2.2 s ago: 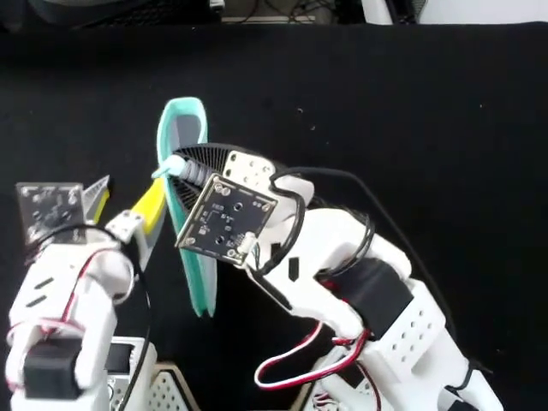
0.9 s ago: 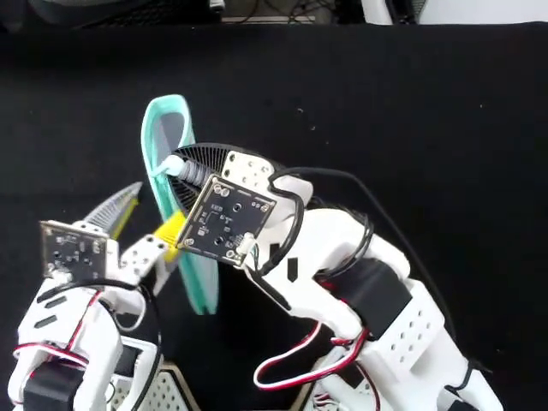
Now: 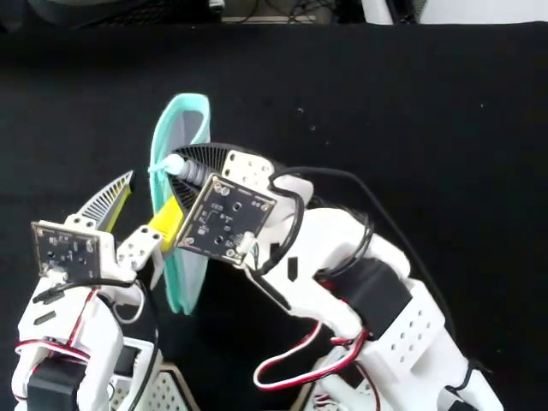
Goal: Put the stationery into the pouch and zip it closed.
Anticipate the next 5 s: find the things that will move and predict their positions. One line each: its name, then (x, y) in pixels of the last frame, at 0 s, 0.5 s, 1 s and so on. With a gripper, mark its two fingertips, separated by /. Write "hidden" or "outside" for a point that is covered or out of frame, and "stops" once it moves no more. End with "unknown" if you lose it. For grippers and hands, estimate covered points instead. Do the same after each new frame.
teal-edged mesh zipper pouch: (181, 200) (161, 195) (162, 195) (161, 195) (161, 195) (161, 195) (158, 195) (153, 195) (162, 194) (168, 193) (167, 193)
left gripper: (134, 171)/(178, 193) (134, 172)/(146, 173) (135, 172)/(146, 173) (135, 172)/(145, 173) (135, 172)/(143, 173) (135, 172)/(144, 173) (131, 172)/(142, 173) (125, 171)/(136, 172) (138, 172)/(148, 174) (146, 172)/(156, 175) (143, 173)/(153, 176)
right gripper: (166, 170)/(172, 152) (156, 164)/(162, 148) (157, 161)/(164, 142) (151, 166)/(167, 131) (141, 173)/(152, 149) (144, 165)/(150, 156) (149, 155)/(155, 147) (147, 153)/(153, 144) (165, 127)/(171, 117) (178, 111)/(187, 96) (178, 102)/(188, 86)

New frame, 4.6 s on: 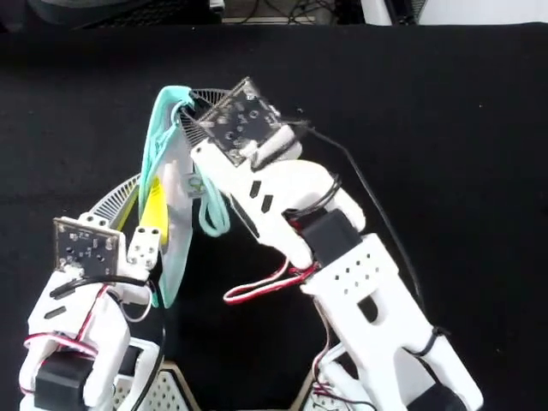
teal-edged mesh zipper pouch: (169, 193) (166, 193) (222, 171) (256, 158) (256, 158) (256, 158) (256, 158) (256, 158) (256, 158) (254, 150) (251, 135)
left gripper: (146, 172)/(157, 176) (142, 173)/(152, 176) (136, 185)/(143, 186) (133, 189)/(139, 189) (135, 181)/(141, 182) (136, 176)/(142, 177) (136, 176)/(141, 177) (136, 177)/(141, 178) (136, 177)/(141, 178) (146, 182)/(152, 184) (164, 191)/(170, 193)
right gripper: (180, 110)/(189, 92) (177, 100)/(188, 84) (249, 68)/(257, 58) (306, 65)/(314, 58) (342, 105)/(352, 96) (360, 129)/(371, 119) (349, 130)/(359, 119) (342, 132)/(352, 120) (339, 132)/(348, 122) (333, 112)/(341, 101) (325, 78)/(332, 66)

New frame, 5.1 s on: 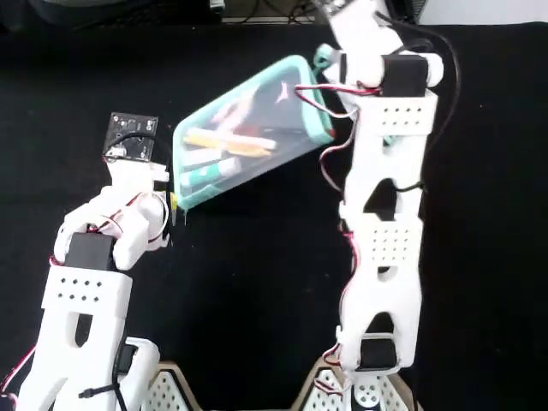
teal-edged mesh zipper pouch: (250, 132) (227, 124) (220, 147) (214, 169) (209, 179) (205, 173) (204, 172) (209, 168) (188, 178) (183, 185) (184, 190)
left gripper: (167, 193)/(174, 194) (163, 190)/(170, 193) (149, 194)/(160, 197) (136, 199)/(151, 201) (133, 204)/(165, 212) (127, 189)/(183, 202) (126, 158)/(181, 168) (157, 157)/(190, 163) (154, 165)/(171, 167) (153, 166)/(170, 168) (154, 164)/(175, 168)
right gripper: (324, 71)/(330, 59) (252, 50)/(257, 38) (233, 81)/(239, 67) (213, 112)/(220, 96) (207, 125)/(214, 108) (215, 116)/(223, 101) (215, 116)/(223, 101) (215, 117)/(223, 102) (214, 118)/(221, 103) (208, 123)/(216, 108) (202, 129)/(209, 114)

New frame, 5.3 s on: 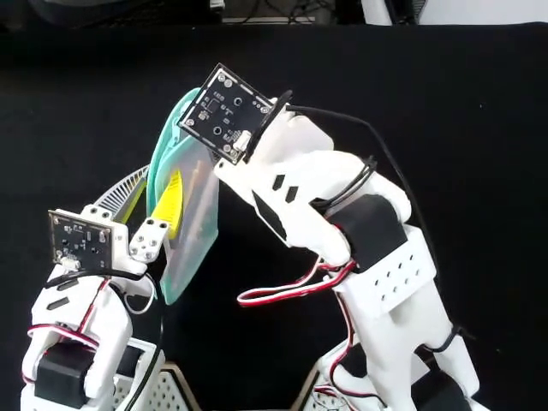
left gripper: (154, 164)/(178, 168) (153, 164)/(172, 167) (152, 164)/(164, 167) (149, 168)/(161, 170) stops
right gripper: (198, 133)/(205, 117) (191, 134)/(200, 116) (183, 135)/(193, 115) (174, 140)/(184, 119) (173, 141)/(183, 122) (172, 142)/(182, 122) (171, 142)/(184, 115) (171, 142)/(181, 120) (169, 142)/(178, 125) (169, 141)/(179, 121) (169, 140)/(180, 116)

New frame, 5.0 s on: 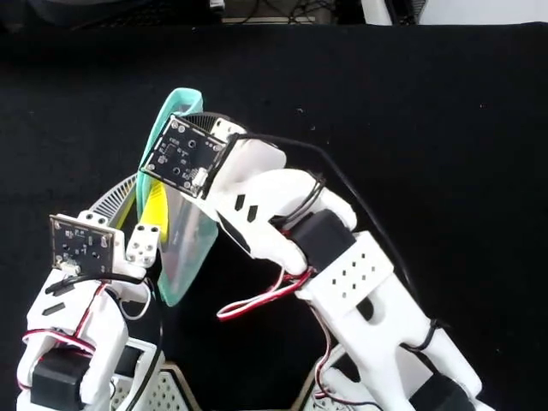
left gripper: (146, 170)/(158, 174) (154, 174)/(166, 179) (162, 177)/(174, 181) (163, 177)/(174, 182) (160, 176)/(172, 181) (156, 176)/(169, 181) (157, 176)/(169, 181) stops
right gripper: (169, 140)/(180, 116) (172, 143)/(181, 123) (198, 180)/(206, 168) (205, 179)/(220, 153) (191, 163)/(205, 137) (174, 145)/(183, 126) (175, 149)/(189, 122) (175, 152)/(194, 119) (180, 148)/(188, 133) (194, 132)/(200, 122) (194, 128)/(203, 112)

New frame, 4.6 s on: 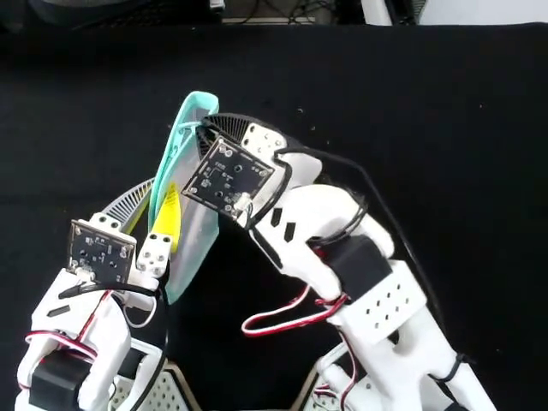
right gripper: (197, 128)/(203, 119) (193, 128)/(203, 110) (188, 127)/(204, 102) (182, 130)/(195, 107) (173, 134)/(181, 120) (175, 128)/(182, 115) (185, 116)/(193, 98) (199, 104)/(209, 85) (214, 93)/(225, 72) (221, 88)/(230, 71) (226, 84)/(233, 72)

